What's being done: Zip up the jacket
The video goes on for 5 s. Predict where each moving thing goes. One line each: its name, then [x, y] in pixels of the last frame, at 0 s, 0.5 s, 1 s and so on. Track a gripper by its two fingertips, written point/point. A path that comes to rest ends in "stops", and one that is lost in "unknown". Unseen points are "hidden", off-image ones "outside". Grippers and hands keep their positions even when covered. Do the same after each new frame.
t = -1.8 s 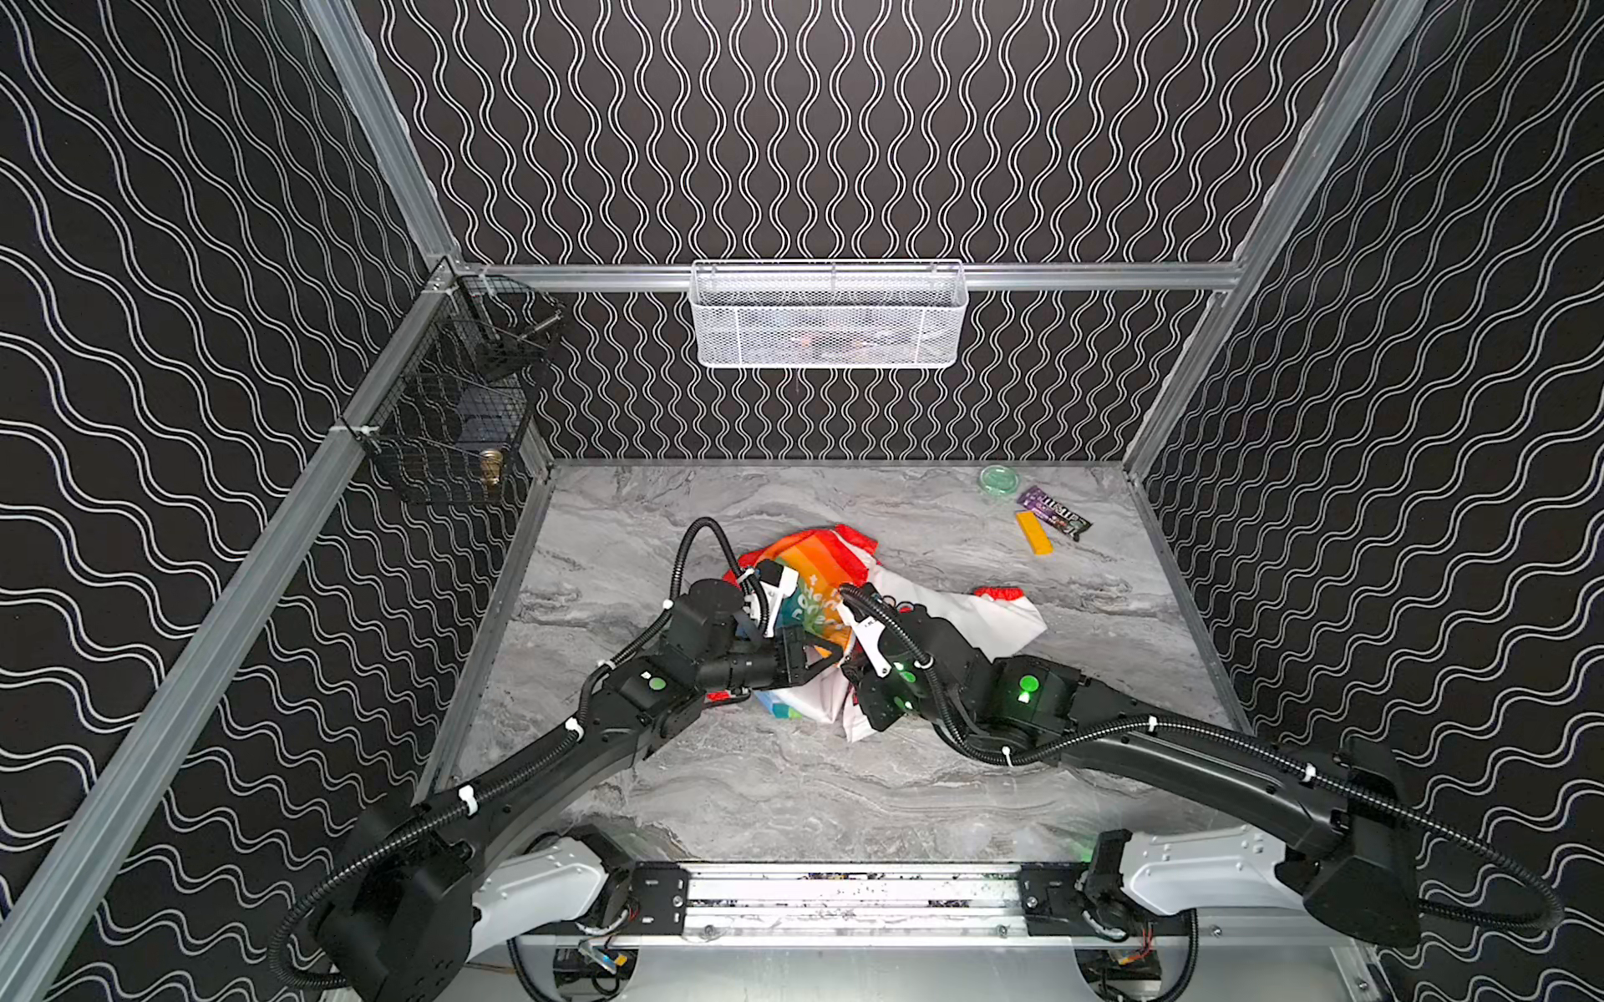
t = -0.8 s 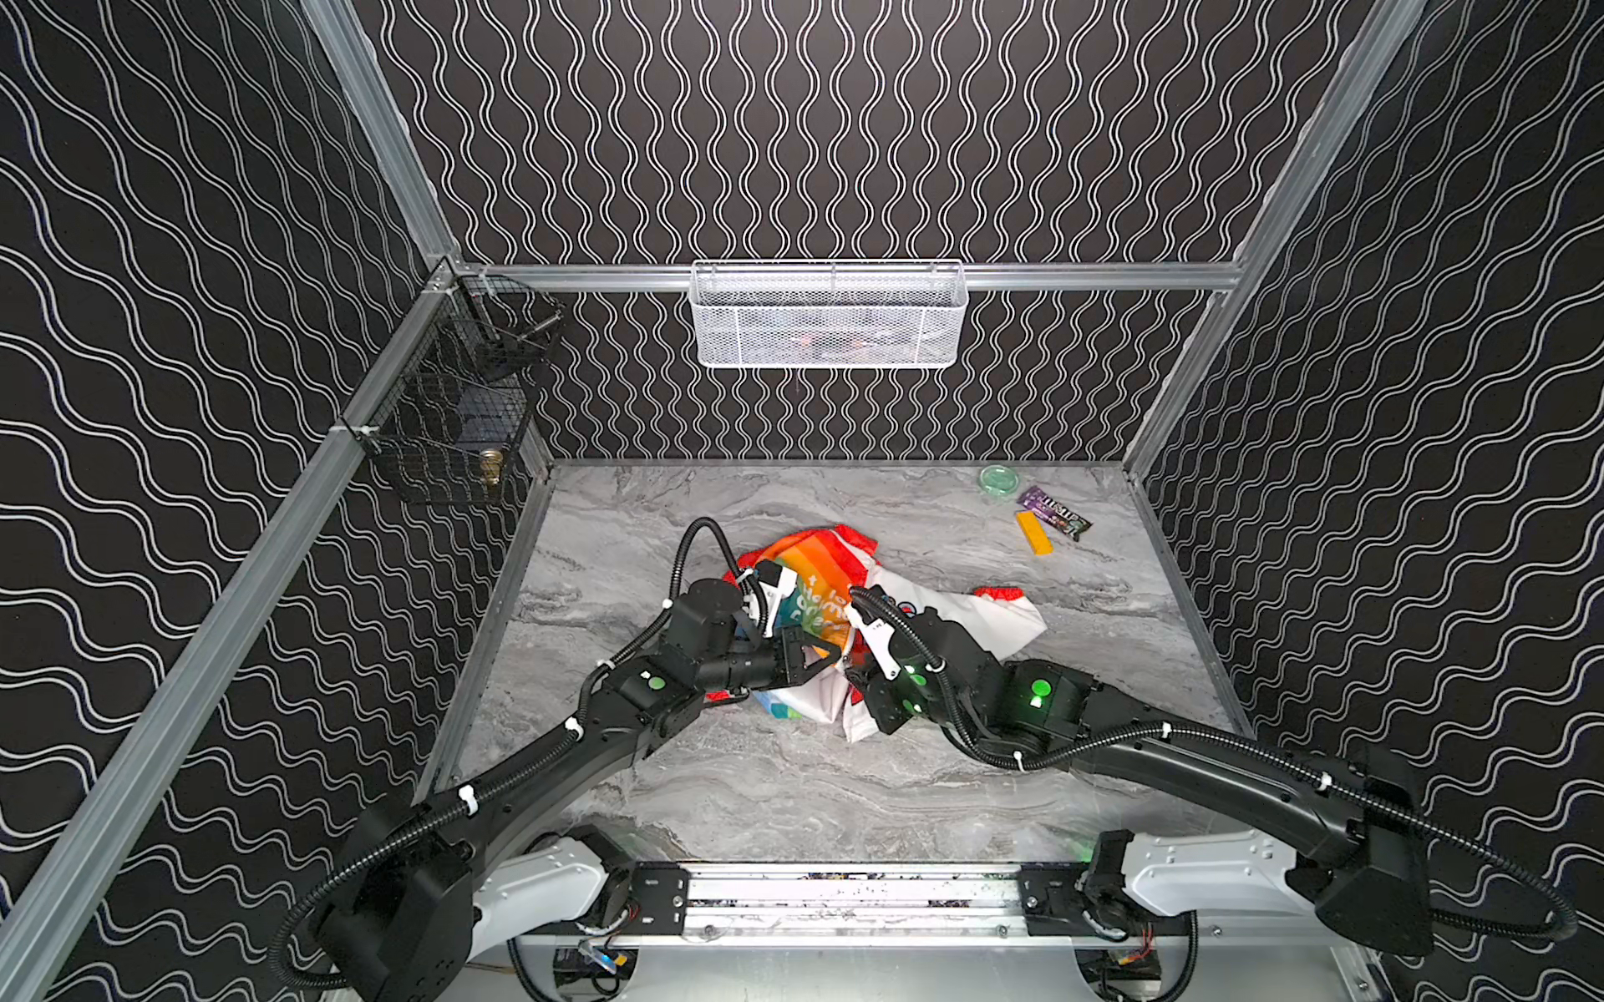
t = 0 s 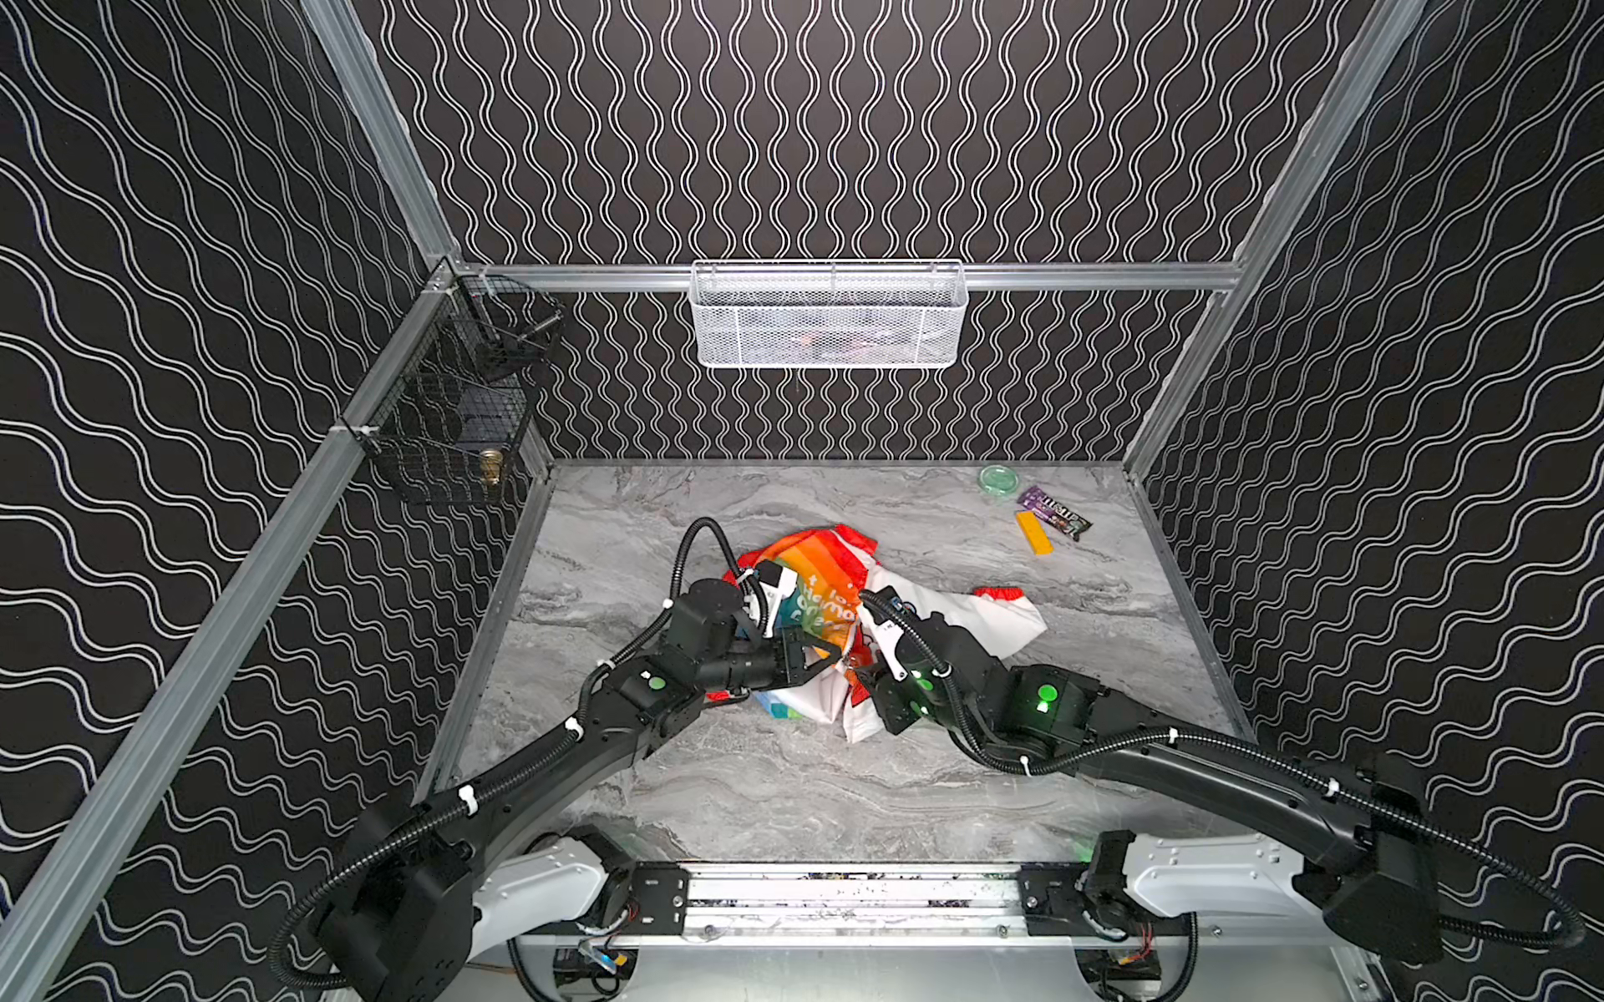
robot's right gripper: [859, 671]/[878, 658] [843, 684]/[871, 659] [835, 673]/[857, 654] [852, 666]/[864, 656] [875, 628]/[894, 623] [849, 658]/[858, 665] [842, 659]/[851, 668] [836, 662]/[843, 670] [838, 665]/[841, 667] [850, 663]/[850, 663] [850, 655]/[850, 655]

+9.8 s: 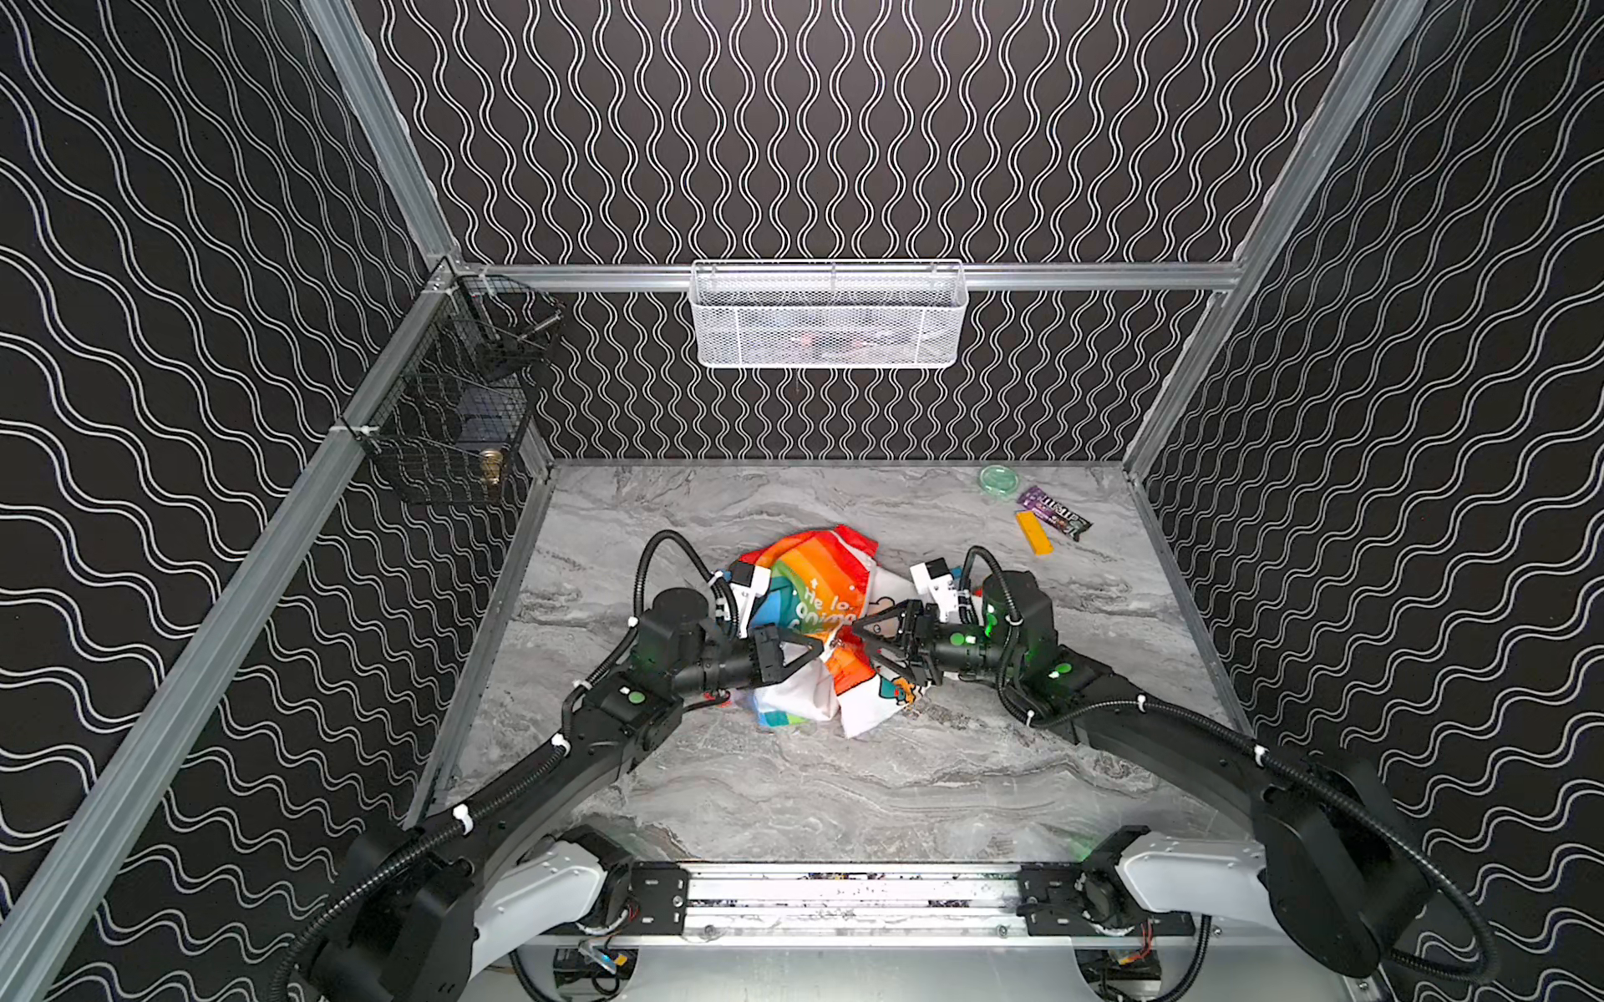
robot's right gripper: [853, 628]/[864, 646] [836, 667]/[870, 656] [839, 671]/[870, 657] [844, 667]/[844, 667] [838, 674]/[838, 674] [846, 656]/[870, 648] [843, 644]/[853, 654] [827, 650]/[831, 661] stops

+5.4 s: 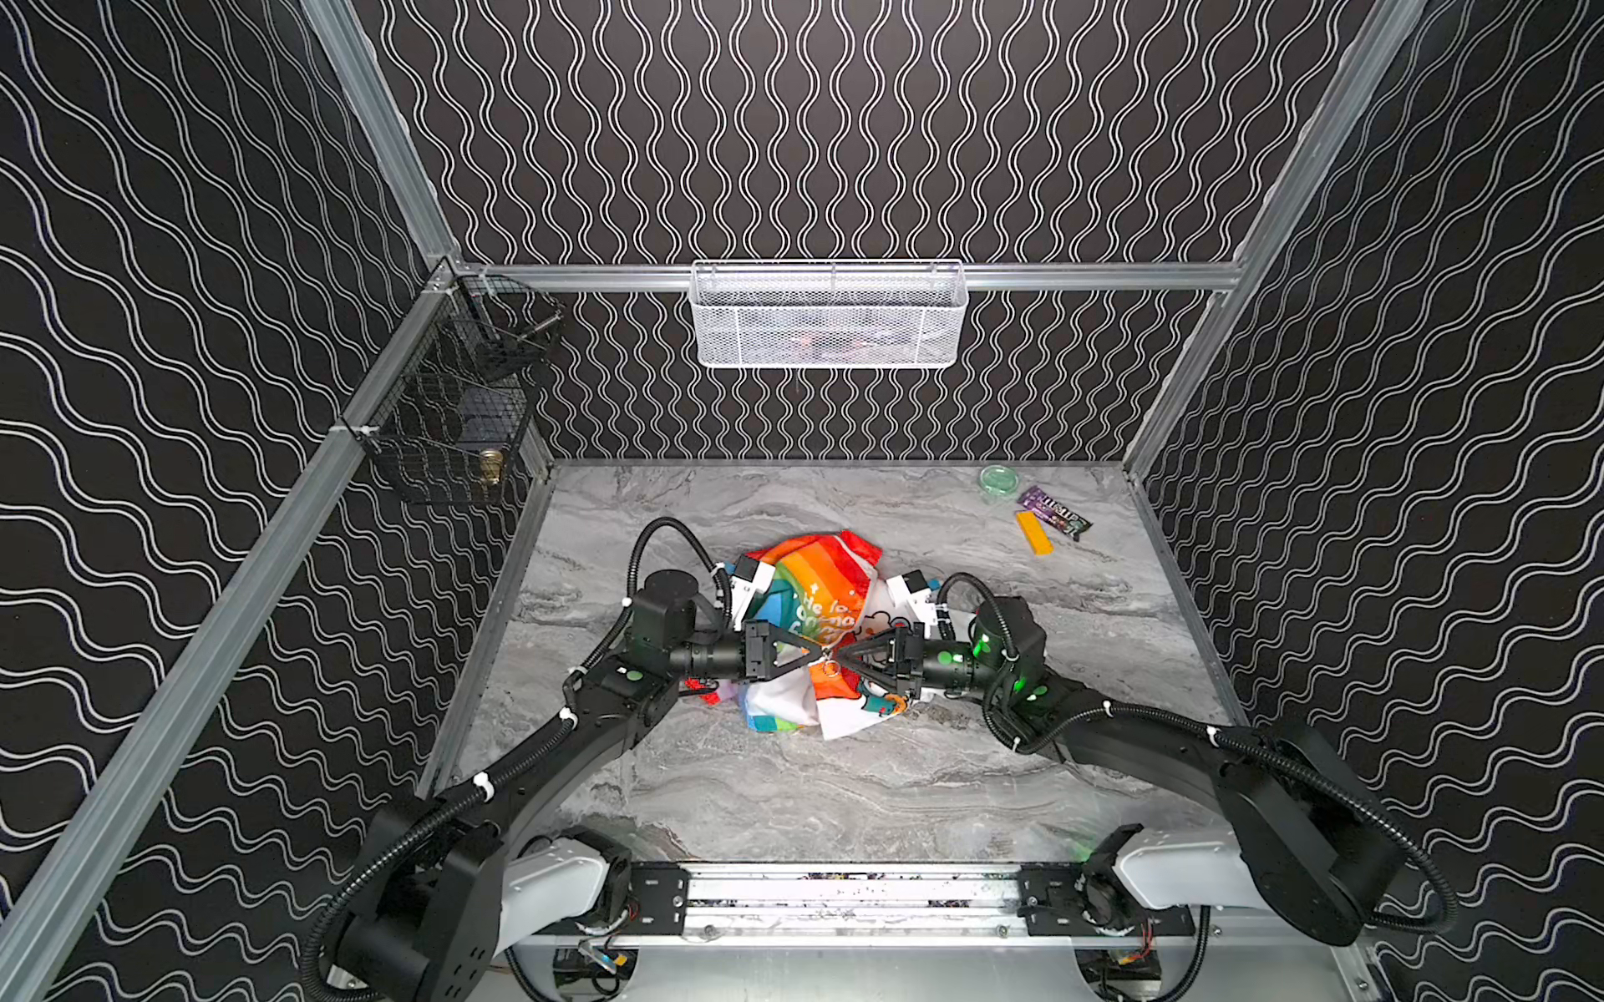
rainbow and white jacket: [842, 634] [842, 634] [842, 634] [842, 634] [842, 634] [841, 637] [833, 639] [809, 637] [778, 637] [746, 639] [742, 638]
robot's left gripper: [818, 651]/[819, 651] [818, 651]/[819, 651] [819, 650]/[820, 650] [819, 650]/[820, 650] [817, 652]/[818, 652] [805, 655]/[806, 655] [774, 646]/[775, 646] [763, 617]/[764, 617] [751, 605]/[753, 605] [724, 604]/[725, 604] [710, 612]/[711, 611]
robot's right gripper: [838, 654]/[839, 657] [833, 661]/[834, 665] [834, 663]/[836, 666] [832, 665]/[833, 666] [852, 645]/[852, 645] [863, 622]/[871, 628] [929, 628]/[952, 644] [903, 660]/[923, 674] [799, 688]/[817, 698] [753, 689]/[781, 695] [829, 583]/[857, 596]

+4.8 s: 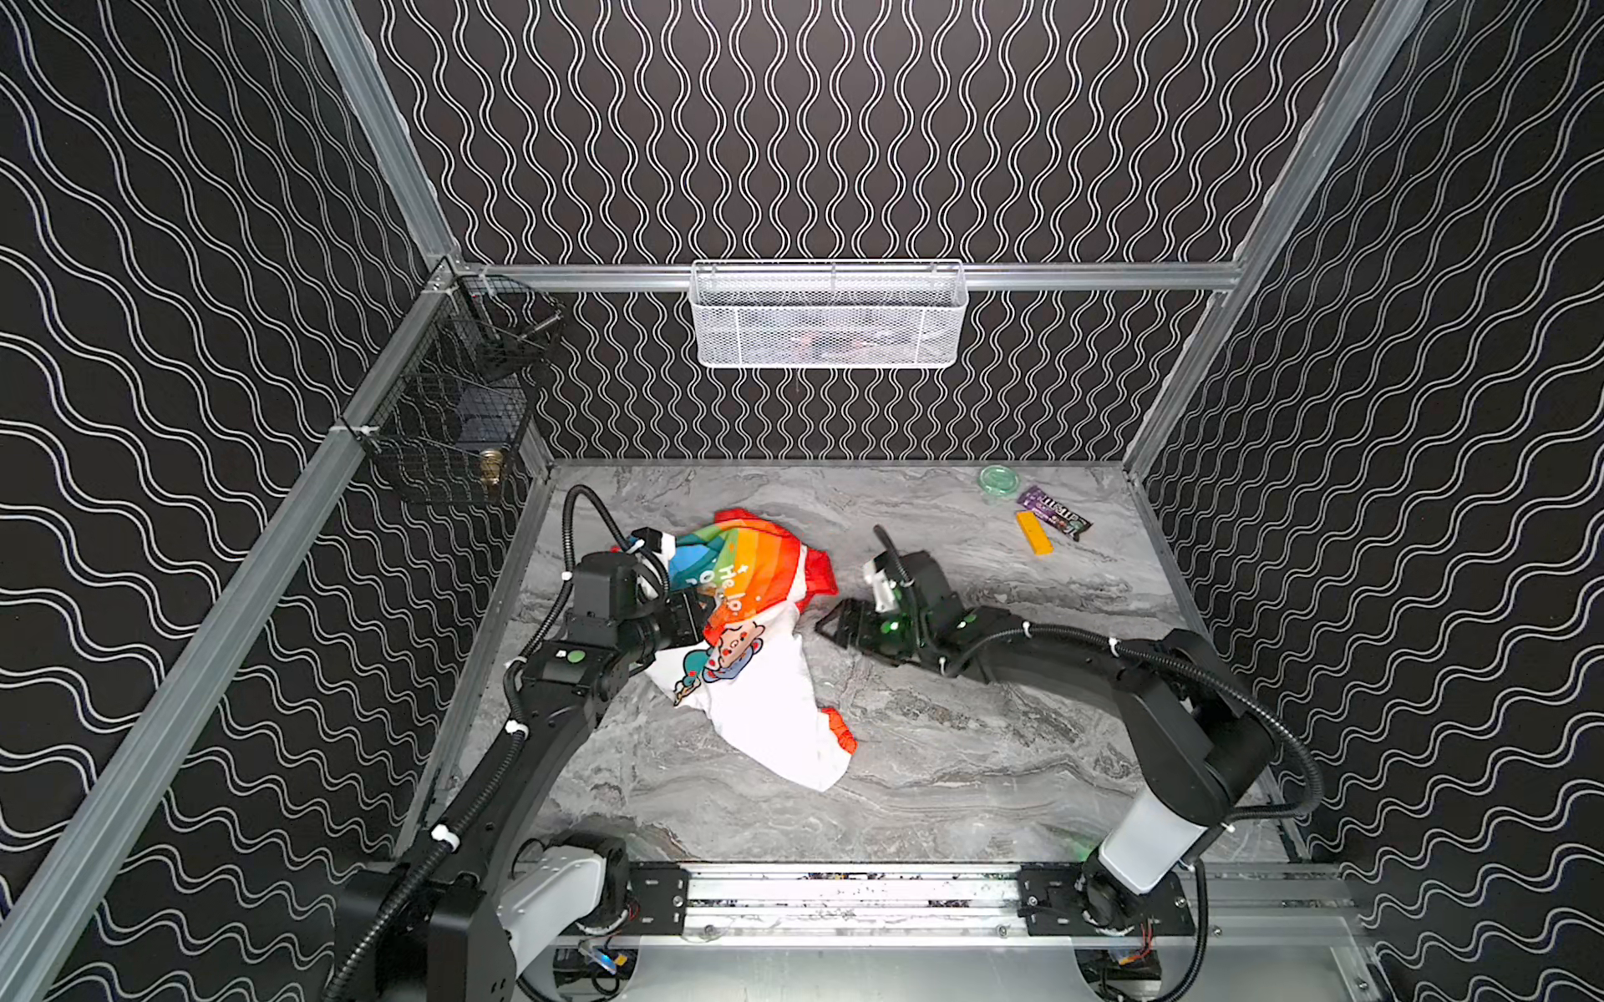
rainbow and white jacket: [742, 639] [742, 637] [772, 630] [837, 629] [875, 636] [876, 636] [876, 636] [875, 636] [875, 636] [881, 636] [888, 638]
robot's left gripper: [711, 602]/[712, 602] [711, 614]/[713, 613] [712, 618]/[714, 618] [738, 603]/[740, 602] [758, 590]/[760, 590] stops
robot's right gripper: [815, 629]/[847, 639] [813, 570]/[839, 587] [856, 563]/[856, 563] [964, 564]/[964, 564] [991, 555]/[991, 556] [960, 559]/[973, 571] [958, 548]/[988, 561] [929, 593]/[964, 596] [937, 615]/[961, 615] [965, 607]/[965, 607] [985, 617]/[985, 617]

